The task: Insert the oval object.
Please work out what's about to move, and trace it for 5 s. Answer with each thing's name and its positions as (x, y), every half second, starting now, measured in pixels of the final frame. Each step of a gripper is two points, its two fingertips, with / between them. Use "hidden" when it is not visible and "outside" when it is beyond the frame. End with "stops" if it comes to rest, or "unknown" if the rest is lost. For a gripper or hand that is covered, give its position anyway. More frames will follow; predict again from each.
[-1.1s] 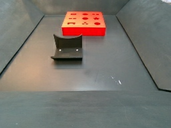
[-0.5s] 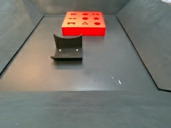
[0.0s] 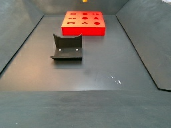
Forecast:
yellow oval peg: (85, 0) (86, 1) (87, 2) (87, 2) (86, 2) (84, 3) (84, 4) (84, 5) (85, 5) (85, 7) (85, 9)
robot gripper: outside outside outside outside outside (84, 1)/(84, 0) (85, 2)/(84, 1) (85, 2)/(84, 1) (85, 3)/(85, 2) (85, 4)/(85, 3) (85, 7)/(85, 6)

